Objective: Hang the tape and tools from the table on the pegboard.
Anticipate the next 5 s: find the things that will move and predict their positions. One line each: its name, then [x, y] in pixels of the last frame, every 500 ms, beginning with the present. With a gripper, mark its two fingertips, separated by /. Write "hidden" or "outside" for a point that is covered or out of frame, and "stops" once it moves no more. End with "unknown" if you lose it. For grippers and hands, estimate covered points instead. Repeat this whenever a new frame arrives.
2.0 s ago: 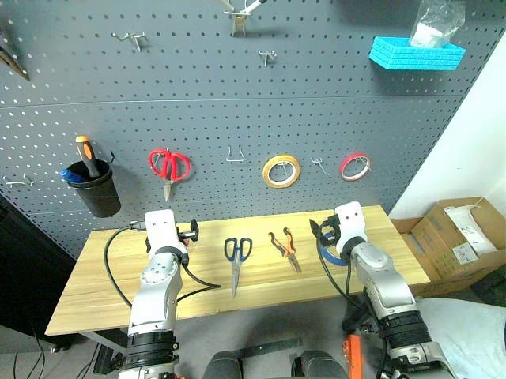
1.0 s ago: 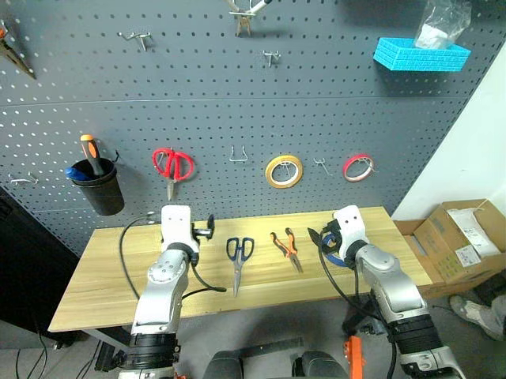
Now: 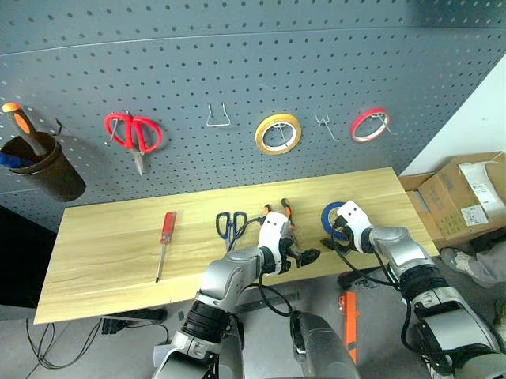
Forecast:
blue tape roll: [338, 220] [341, 220] [353, 219] [356, 163] [350, 161] [339, 159] [322, 159] [316, 158] [309, 155] [319, 146] [323, 142]
orange and black pliers: [283, 221] [283, 221] [283, 220] [281, 232] [279, 236] [279, 236] [280, 236] [279, 236] [278, 234] [282, 228] [285, 225]
blue-handled scissors: [231, 236] [231, 235] [231, 235] [232, 249] [230, 253] [230, 253] [231, 253] [230, 253] [228, 251] [232, 243] [233, 240]
red-handled screwdriver: [164, 241] [164, 240] [164, 240] [168, 251] [168, 254] [168, 254] [169, 254] [168, 255] [166, 254] [168, 246] [169, 242]
left gripper: [289, 239]/[320, 252] [294, 239]/[319, 249] [297, 224]/[319, 231] [289, 189]/[294, 190] [290, 182]/[295, 183] [286, 182]/[291, 182] [284, 183]/[289, 184] [278, 191]/[287, 192] [255, 226]/[279, 232] [240, 229]/[266, 233] [235, 230]/[261, 234]
right gripper: [320, 241]/[342, 224] [334, 231]/[342, 225] [338, 237]/[345, 231] [329, 183]/[338, 175] [326, 177]/[334, 171] [316, 175]/[325, 169] [305, 184]/[317, 175] [304, 206]/[324, 193] [293, 240]/[313, 224] [281, 233]/[299, 216] [279, 232]/[294, 220]

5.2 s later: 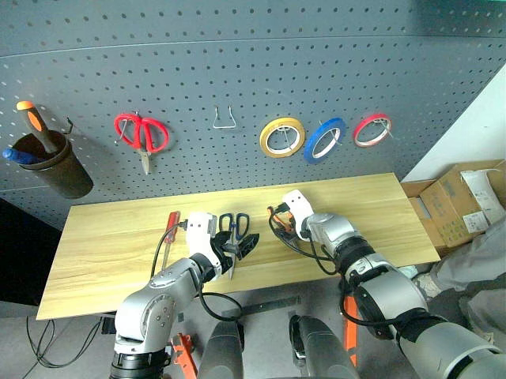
blue tape roll: [324, 141] [328, 140] [331, 140] [328, 149] [334, 154] [340, 155] [344, 155] [344, 155] [349, 154] [355, 154] [356, 154]
orange and black pliers: [285, 224] [283, 219] [280, 213] [248, 105] [230, 97] [238, 83] [247, 70] [249, 72] [256, 76] [260, 90] [264, 109]
blue-handled scissors: [233, 238] [234, 238] [234, 238] [235, 242] [239, 242] [244, 241] [247, 239] [247, 239] [250, 237] [254, 235] [254, 235]
red-handled screwdriver: [169, 241] [169, 241] [168, 241] [171, 245] [177, 241] [184, 237] [187, 235] [187, 235] [191, 233] [195, 230] [195, 230]
left gripper: [233, 231]/[259, 235] [230, 226]/[255, 228] [225, 220]/[250, 220] [230, 168]/[238, 168] [207, 134]/[212, 134] [203, 130]/[208, 131] [204, 134]/[209, 135] [204, 141]/[209, 142] [196, 154]/[201, 155] [194, 157]/[198, 158] [202, 154]/[207, 155]
right gripper: [279, 231]/[293, 223] [278, 226]/[289, 219] [274, 220]/[286, 213] [239, 119]/[260, 108] [223, 109]/[243, 99] [231, 95]/[249, 88] [239, 84]/[258, 77] [241, 85]/[259, 78] [247, 88]/[265, 82] [251, 101]/[269, 96] [246, 121]/[274, 110]

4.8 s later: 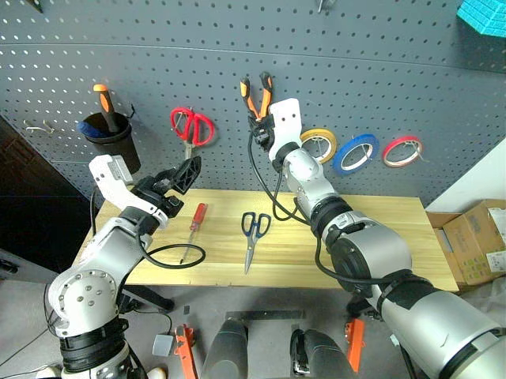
blue tape roll: [356, 154] [348, 152] [326, 147] [321, 143] [322, 140] [323, 139] [323, 139] [322, 141] [325, 150] [327, 159] [327, 163]
orange and black pliers: [258, 107] [258, 112] [238, 117] [231, 114] [231, 111] [232, 111] [232, 111] [231, 112] [239, 121] [247, 129] [249, 134]
blue-handled scissors: [254, 235] [249, 237] [236, 240] [232, 239] [232, 237] [233, 236] [229, 231] [211, 210] [193, 195] [174, 180] [169, 178]
red-handled screwdriver: [195, 230] [189, 233] [173, 241] [168, 241] [168, 240] [170, 238] [169, 239] [168, 240] [176, 241] [183, 243] [184, 246]
left gripper: [196, 156]/[201, 156] [211, 171]/[222, 172] [225, 215]/[252, 213] [219, 238]/[251, 236] [215, 247]/[245, 246] [220, 247]/[243, 247] [224, 243]/[229, 243] [205, 224]/[211, 225] [187, 210]/[192, 211] [168, 197]/[174, 198] [164, 195]/[170, 196]
right gripper: [249, 118]/[266, 113] [250, 145]/[281, 129] [264, 201]/[289, 178] [264, 234]/[281, 204] [273, 258]/[285, 224] [276, 261]/[287, 227] [272, 253]/[285, 220] [259, 228]/[277, 199] [250, 222]/[269, 191] [241, 215]/[262, 183] [241, 215]/[261, 183]

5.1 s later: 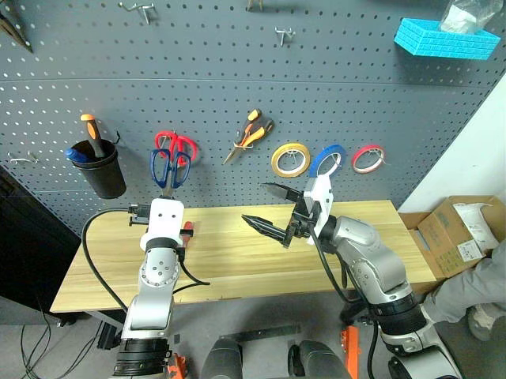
blue tape roll: [327, 163] [327, 164] [328, 166] [326, 163] [324, 159] [327, 148] [330, 135] [331, 131] [331, 130] [328, 139] [328, 159]
orange and black pliers: [249, 135] [249, 136] [251, 137] [247, 135] [244, 132] [241, 119] [235, 103] [233, 99] [233, 98] [236, 108] [250, 128]
blue-handled scissors: [169, 178] [168, 173] [176, 164] [174, 161] [170, 158] [162, 147] [149, 135] [142, 132] [142, 131] [149, 139] [174, 153]
red-handled screwdriver: [183, 246] [183, 246] [184, 247] [183, 245] [181, 243] [177, 239] [171, 233] [170, 231] [177, 229] [162, 193] [75, 126]
left gripper: [164, 195]/[170, 196] [164, 190]/[170, 191] [173, 182]/[179, 182] [166, 191]/[186, 191] [158, 208]/[191, 207] [151, 217]/[189, 215] [154, 221]/[188, 218] [161, 218]/[188, 216] [176, 214]/[184, 214] [162, 174]/[172, 175] [67, 116]/[80, 115]
right gripper: [242, 216]/[262, 184] [244, 216]/[263, 185] [246, 215]/[266, 185] [226, 217]/[248, 186] [202, 221]/[227, 187] [208, 225]/[229, 193] [216, 231]/[236, 199] [219, 232]/[239, 201] [223, 223]/[243, 193] [209, 208]/[232, 178] [188, 184]/[211, 151]

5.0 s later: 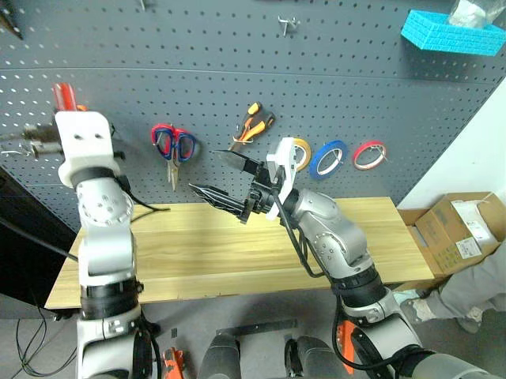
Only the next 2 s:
blue tape roll: [328, 159] [335, 166] [335, 167] stops
orange and black pliers: [250, 128] [259, 135] [259, 135] [260, 137] [262, 139]
blue-handled scissors: [174, 153] [185, 155] [186, 156] [188, 157] [191, 158]
red-handled screwdriver: [75, 126] [87, 75] [96, 98] [99, 129] [104, 149]
left gripper: [67, 116]/[80, 115] [81, 63]/[93, 62] [88, 82]/[99, 80] [90, 102]/[115, 99] [95, 109]/[144, 103]
right gripper: [188, 184]/[211, 151] [184, 160]/[212, 127] [193, 162]/[222, 130] [202, 164]/[229, 133] [207, 164]/[233, 133]

